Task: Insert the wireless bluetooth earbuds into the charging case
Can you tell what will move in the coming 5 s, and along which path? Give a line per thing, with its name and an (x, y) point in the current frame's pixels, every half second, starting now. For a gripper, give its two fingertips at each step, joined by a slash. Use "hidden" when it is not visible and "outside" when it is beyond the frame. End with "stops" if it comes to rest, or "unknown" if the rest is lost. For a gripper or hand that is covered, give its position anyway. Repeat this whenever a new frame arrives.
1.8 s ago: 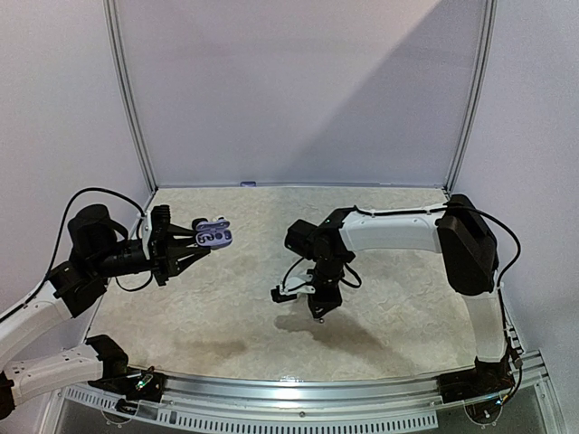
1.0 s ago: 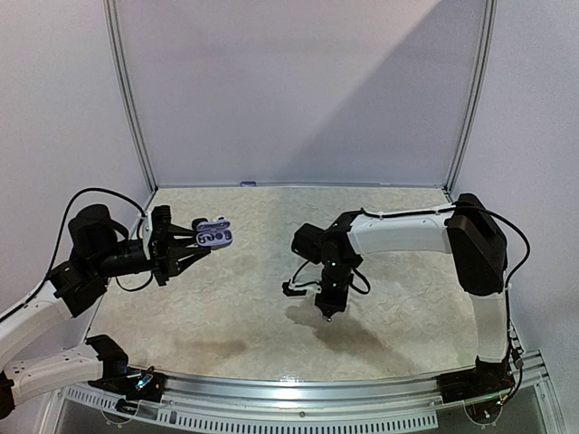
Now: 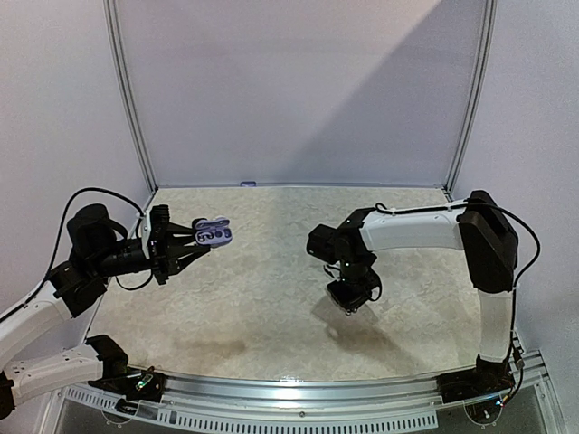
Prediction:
metallic clip earbud: (349, 312) (347, 313) (347, 313) (350, 314) (352, 316) (355, 318) (361, 324) stops
robot's right gripper: (352, 308)/(355, 306) (348, 310)/(355, 306) (339, 302)/(348, 293) (348, 295)/(345, 284) (346, 306)/(342, 296) (350, 316)/(346, 307) (351, 319)/(350, 314) (347, 286)/(352, 279) (370, 313)/(379, 316) (368, 321)/(375, 325) (366, 325)/(372, 328)

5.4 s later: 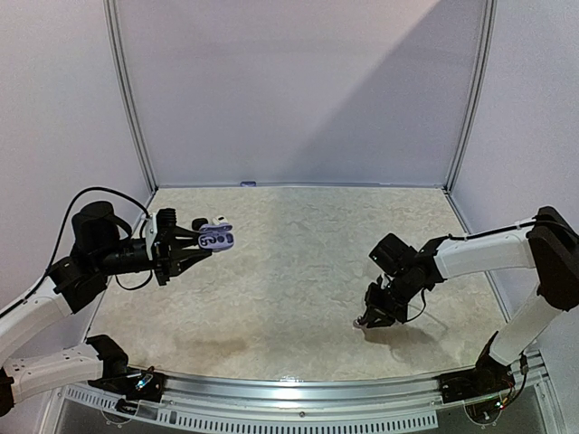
purple charging case: (215, 238) (215, 238) (215, 238) (215, 238) (215, 238) (218, 246) (220, 249) (223, 248) stops
metallic clip earbud: (358, 323) (352, 320) (351, 320) (348, 321) (335, 298) (293, 250) (256, 245) (238, 250) (235, 248) stops
robot's left gripper: (208, 238)/(210, 251) (208, 238)/(210, 251) (208, 239)/(211, 252) (207, 238)/(210, 251) (207, 238)/(210, 251) (211, 248)/(212, 262) (214, 248)/(214, 262) (217, 247)/(218, 261) stops
robot's right gripper: (361, 322)/(367, 325) (353, 314)/(359, 317) (352, 316)/(356, 318) (347, 315)/(350, 316) (341, 302)/(342, 302) (299, 247)/(300, 246) (237, 239)/(237, 238) (239, 250)/(239, 249) (235, 245)/(235, 244) (236, 243)/(236, 242) (238, 244)/(237, 239)

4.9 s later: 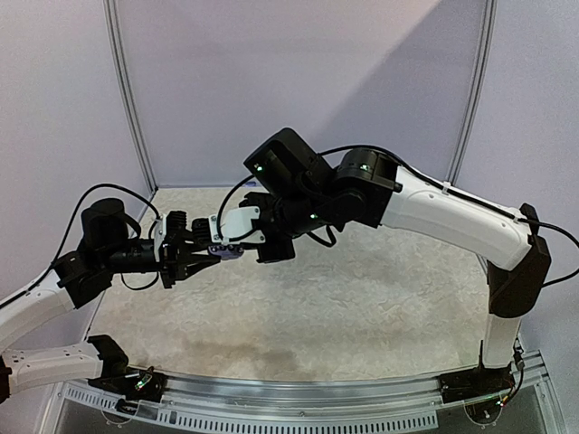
purple charging case: (225, 247) (225, 245) (225, 243) (224, 241) (224, 248) (223, 243) (228, 232) (249, 217) (273, 222) (272, 239) (272, 239)
robot's left gripper: (218, 245)/(220, 258) (219, 246)/(220, 258) (218, 241)/(220, 254) (216, 240)/(218, 252) (216, 248)/(218, 261) (214, 243)/(217, 255) (215, 233)/(219, 241) (238, 206)/(243, 207) (265, 229)/(270, 226) (259, 243)/(272, 233) (241, 231)/(264, 222)
robot's right gripper: (237, 244)/(237, 240) (238, 246)/(236, 237) (240, 244)/(238, 234) (239, 244)/(237, 227) (213, 188)/(220, 172) (224, 237)/(229, 220) (278, 198)/(298, 179) (291, 214)/(317, 193) (301, 213)/(328, 195) (297, 208)/(325, 190) (294, 202)/(320, 183)

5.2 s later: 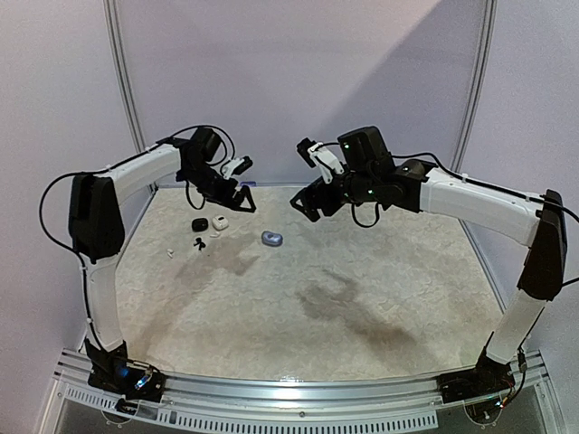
black charging case: (200, 224) (200, 224) (200, 224) (200, 224) (201, 224) (198, 190) hidden (244, 193) (244, 196) (246, 193) (251, 187)
robot's left gripper: (232, 204)/(253, 210) (187, 203)/(199, 219) (190, 217)/(197, 232) (193, 221)/(199, 233) (196, 223)/(200, 231) (194, 200)/(199, 209) (212, 179)/(213, 199) (233, 183)/(235, 204) (233, 185)/(236, 207) (233, 184)/(236, 208) (210, 193)/(217, 226)
robot's right gripper: (292, 203)/(319, 183) (286, 205)/(312, 184) (285, 206)/(311, 185) (283, 210)/(308, 188) (283, 210)/(308, 189) (285, 186)/(313, 173) (287, 162)/(304, 165) (244, 186)/(259, 187) (239, 194)/(248, 195) (239, 197)/(244, 197) (257, 195)/(259, 191)

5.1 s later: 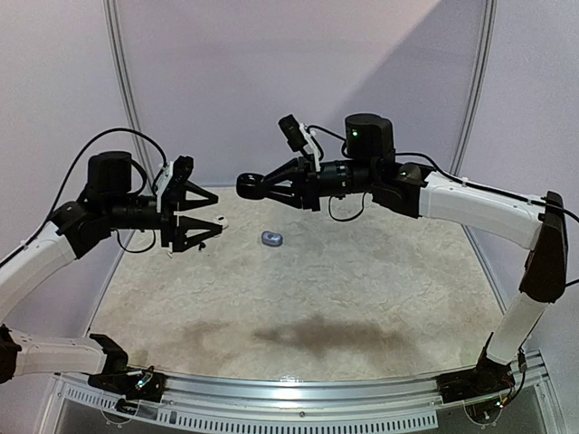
black charging case: (252, 186) (239, 188) (235, 197) (233, 194) (233, 195) (235, 202) (237, 208) (240, 217) (242, 222) (242, 221) (247, 217)
robot's left gripper: (217, 200)/(220, 229) (229, 195)/(229, 215) (232, 200)/(232, 206) (232, 199)/(232, 211) (232, 200)/(232, 212) (232, 203)/(233, 211) (233, 206)/(233, 215) (238, 228)/(238, 239) (238, 229)/(238, 239) (238, 227)/(239, 236) (237, 219)/(239, 240)
robot's right gripper: (257, 191)/(258, 186) (243, 192)/(243, 184) (242, 203)/(242, 195) (240, 199)/(240, 191) (239, 199)/(240, 192) (240, 202)/(240, 194) (239, 207)/(240, 193) (236, 212)/(238, 200) (239, 212)/(241, 201) (241, 213)/(242, 208) (242, 211)/(242, 207)

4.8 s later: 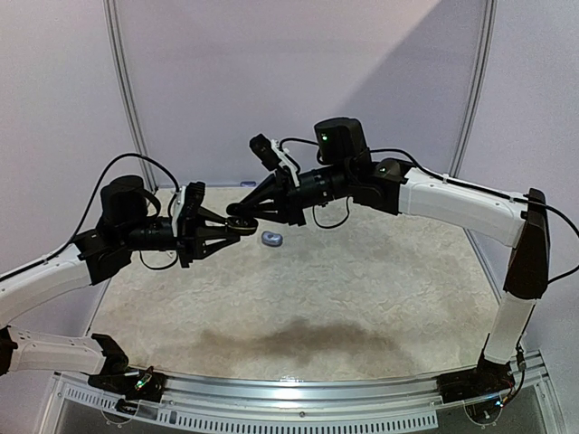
black charging case: (242, 221) (254, 212) (270, 207) (278, 208) (280, 209) (280, 210) (280, 209) (282, 213) (291, 219) (294, 216) (291, 212)
black earbud: hidden (199, 243) (199, 243) (199, 243) (199, 244) (200, 244) (202, 244) (211, 255) (229, 277) (238, 287) (238, 287)
robot's left gripper: (238, 226)/(239, 236) (229, 212)/(238, 251) (200, 214)/(214, 231) (196, 233)/(205, 236) (195, 240)/(203, 242) (194, 248)/(200, 249) (199, 247)/(200, 248) (208, 259)/(209, 259) (228, 287)/(229, 287) (230, 295)/(239, 303) (222, 298)/(230, 305)
robot's right gripper: (241, 212)/(241, 208) (249, 209)/(250, 205) (276, 197)/(279, 194) (282, 201)/(285, 198) (282, 202)/(285, 199) (283, 203)/(285, 199) (283, 202)/(285, 199) (282, 201)/(285, 198) (295, 215)/(298, 211) (298, 210)/(301, 207) (294, 206)/(296, 202)

